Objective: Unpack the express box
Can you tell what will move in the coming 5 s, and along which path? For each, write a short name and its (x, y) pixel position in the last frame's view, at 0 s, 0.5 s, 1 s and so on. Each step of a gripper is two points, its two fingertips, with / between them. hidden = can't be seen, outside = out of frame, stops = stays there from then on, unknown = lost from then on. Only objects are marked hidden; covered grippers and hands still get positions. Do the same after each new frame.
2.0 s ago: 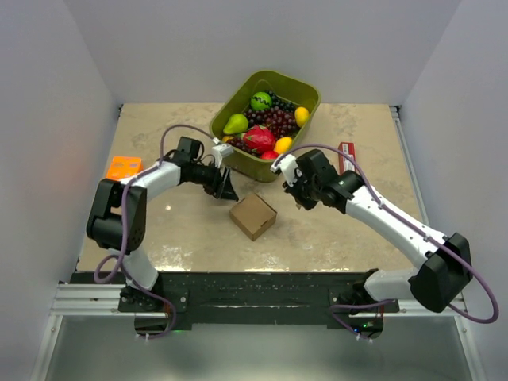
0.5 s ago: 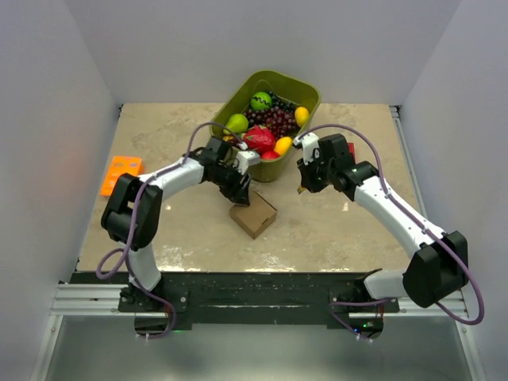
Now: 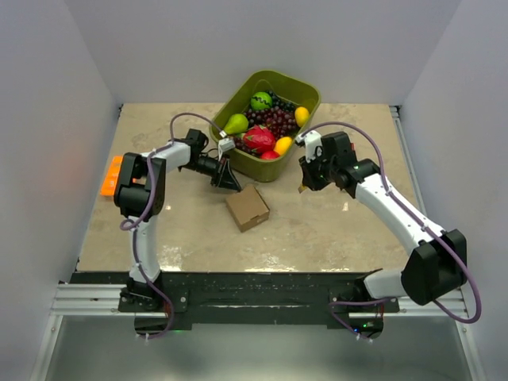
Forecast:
brown cardboard box: (247, 207) (240, 202) (239, 206) (239, 208) (239, 208) (239, 208) (243, 212) (240, 219) (238, 221) stops
green bin of fruit: (265, 125) (258, 128) (243, 130) (236, 131) stops
yellow utility knife: (303, 187) (303, 187) (294, 185) (286, 186) (278, 193) (270, 199) (267, 202) (262, 201) (268, 194) (277, 185) (278, 183)
robot's left gripper: (240, 190)/(240, 190) (227, 180)/(227, 181) (203, 194)/(214, 204) (197, 166)/(213, 176) (192, 190)/(208, 205) (210, 186)/(226, 205) (224, 197)/(237, 208) (203, 203)/(220, 209) (214, 201)/(224, 206) (223, 209)/(227, 211) (224, 213)/(224, 213)
robot's right gripper: (305, 182)/(307, 180) (304, 181)/(307, 179) (298, 182)/(301, 180) (289, 178)/(291, 176) (283, 178)/(285, 176) (272, 193)/(274, 190) (270, 196)/(271, 193) (259, 199)/(261, 197) (269, 187)/(271, 184) (279, 179)/(281, 177) (280, 178)/(282, 176)

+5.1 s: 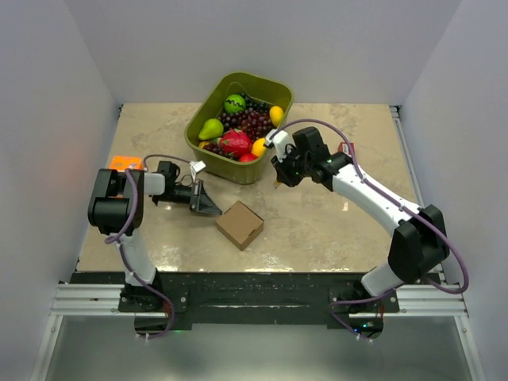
brown cardboard box: (240, 225) (240, 225) (240, 225) (240, 225) (231, 221) (221, 214) (216, 215) stops
robot's left gripper: (222, 211)/(222, 211) (208, 202)/(211, 202) (215, 199)/(225, 205) (221, 202)/(229, 207) (229, 211)/(230, 211) (212, 212)/(212, 212) (204, 211)/(208, 210) (191, 181)/(206, 188) (207, 195)/(223, 207) (214, 200)/(229, 214) (204, 192)/(220, 206)

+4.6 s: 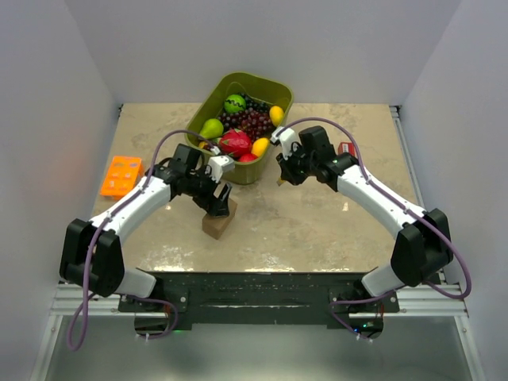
yellow utility knife: (282, 180) (281, 180) (278, 175) (274, 165) (269, 155) (268, 156) (260, 178) (258, 182) (251, 184) (245, 185) (243, 181)
robot's left gripper: (214, 200)/(228, 213) (204, 192)/(221, 206) (207, 202)/(225, 217) (209, 205)/(220, 223) (215, 196)/(223, 221) (206, 207)/(215, 228) (214, 206)/(222, 226) (215, 208)/(221, 224) (212, 208)/(220, 222) (212, 206)/(221, 220) (213, 204)/(222, 218)
robot's right gripper: (283, 176)/(285, 174) (283, 176)/(285, 173) (283, 175)/(285, 173) (276, 165)/(278, 163) (269, 152)/(271, 152) (278, 150)/(280, 150) (267, 176)/(269, 176) (264, 176)/(266, 176) (252, 176)/(255, 176) (249, 180)/(251, 181) (247, 177)/(249, 177)

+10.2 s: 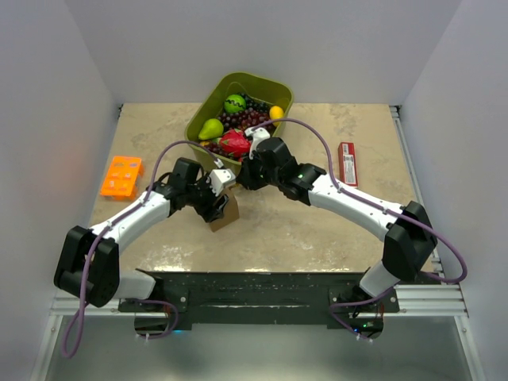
brown cardboard box: (221, 211) (220, 211) (219, 210) (218, 209) (214, 205) (212, 202) (215, 209) (217, 215) stops
yellow utility knife: (237, 183) (237, 183) (236, 183) (235, 183) (242, 198) (254, 207) (265, 188) (275, 170) (280, 164) (283, 166) (287, 167)
robot's left gripper: (214, 202)/(223, 215) (213, 200)/(222, 214) (211, 200)/(221, 212) (209, 199)/(219, 211) (207, 197)/(218, 209) (205, 192)/(217, 203) (200, 195)/(215, 209) (214, 214)/(215, 219) (189, 194)/(203, 204) (204, 196)/(209, 224) (220, 214)/(219, 242)
robot's right gripper: (238, 179)/(241, 178) (239, 180)/(242, 179) (239, 180)/(242, 179) (237, 181)/(240, 179) (243, 188)/(246, 187) (263, 198)/(266, 196) (277, 168)/(280, 166) (280, 158)/(283, 157) (283, 157)/(286, 155) (287, 159)/(290, 157) (291, 162)/(294, 161)

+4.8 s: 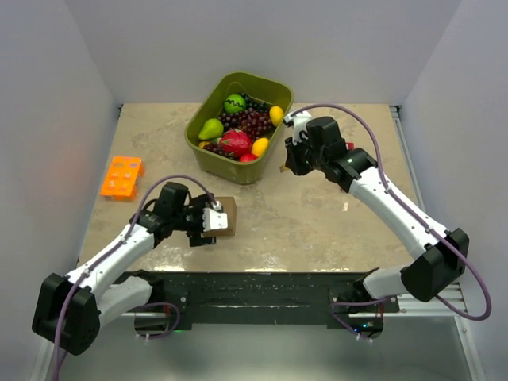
brown cardboard box: (217, 217) (219, 210) (222, 212) (231, 219) (227, 220) (224, 217) stops
yellow utility knife: (285, 167) (289, 166) (287, 167) (285, 168) (283, 169) (281, 167) (276, 162) (264, 171) (261, 178) (259, 183) (256, 187)
robot's left gripper: (212, 208)/(214, 237) (219, 212)/(219, 224) (222, 220)/(222, 220) (233, 223)/(233, 223) (224, 207)/(224, 207) (220, 196)/(221, 198) (196, 170)/(208, 191) (216, 197)/(223, 223) (216, 199)/(224, 224) (215, 202)/(223, 224) (216, 204)/(223, 223)
robot's right gripper: (288, 163)/(291, 161) (292, 162)/(295, 160) (291, 163)/(294, 161) (289, 163)/(292, 162) (286, 165)/(289, 164) (284, 162)/(287, 161) (283, 158)/(286, 156) (266, 169)/(268, 168) (267, 179)/(269, 179) (264, 182)/(266, 183) (261, 184)/(263, 185)

